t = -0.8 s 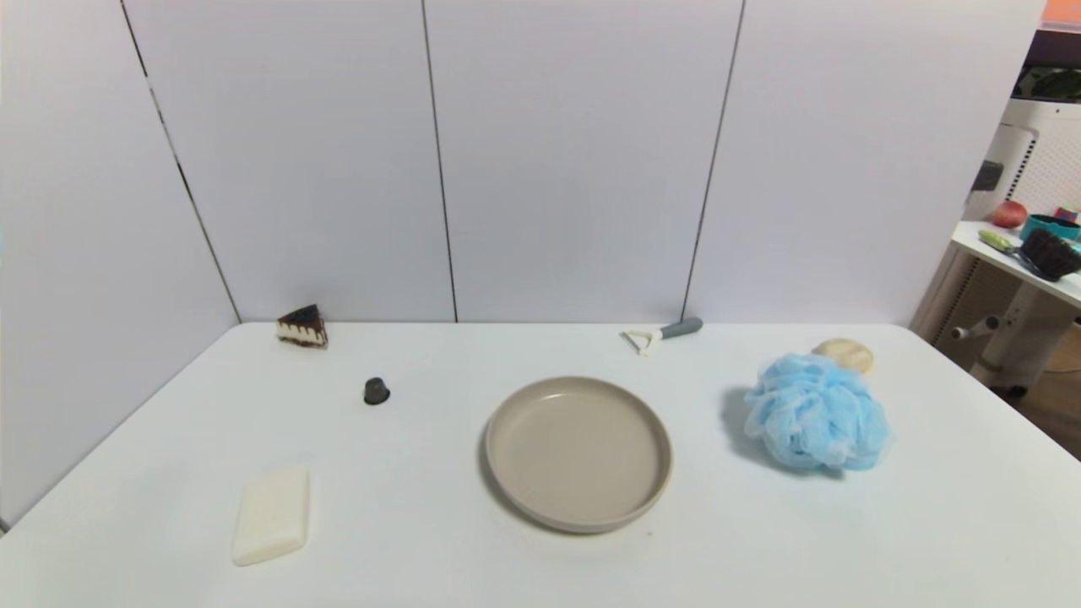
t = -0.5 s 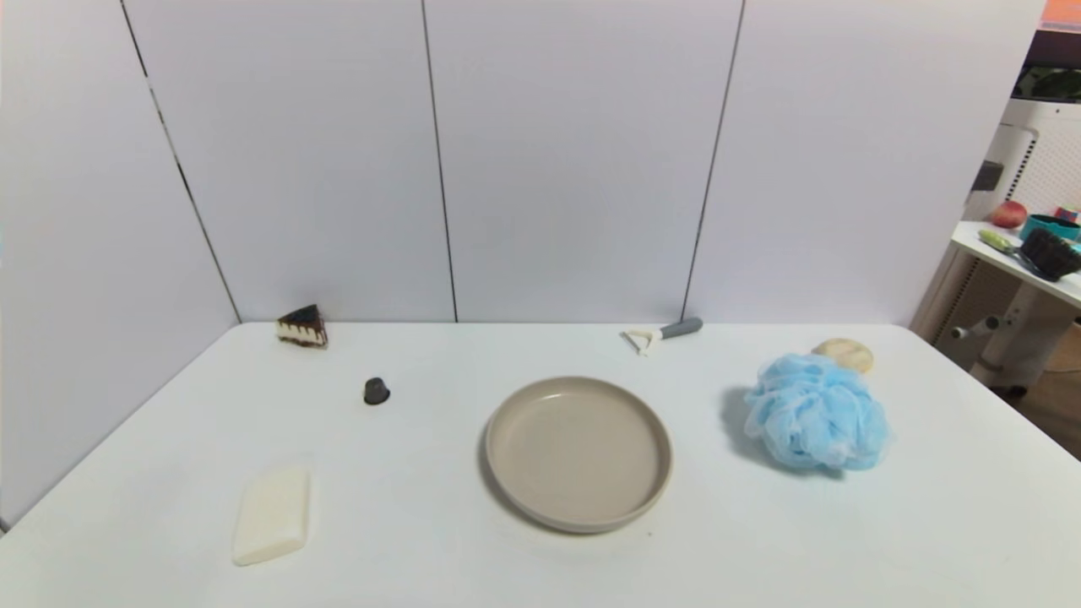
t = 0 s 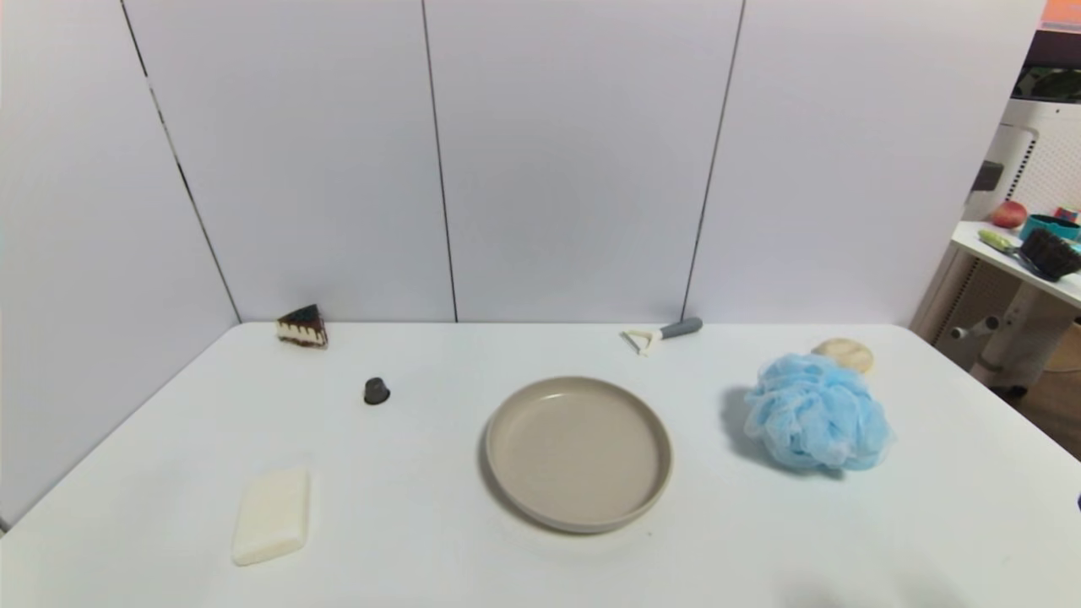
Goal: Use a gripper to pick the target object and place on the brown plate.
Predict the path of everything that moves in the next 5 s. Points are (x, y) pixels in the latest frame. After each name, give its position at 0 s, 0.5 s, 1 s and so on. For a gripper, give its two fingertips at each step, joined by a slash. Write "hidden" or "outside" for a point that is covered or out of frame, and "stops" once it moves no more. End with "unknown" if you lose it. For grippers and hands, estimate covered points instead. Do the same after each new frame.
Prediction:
blue bath sponge: (816, 414) (816, 414) (821, 414) (819, 414) (809, 417) (746, 395) (682, 372) (621, 354) (592, 399) (584, 412) (584, 412)
black gripper: outside (889, 339)/(889, 332) (814, 388)/(814, 380) (781, 422)/(779, 390) (796, 437)/(790, 419) (734, 417)/(730, 400) (672, 396)/(670, 382) (613, 381)/(611, 368) (607, 407)/(604, 383) (715, 388)/(715, 375) (913, 462)/(913, 453)

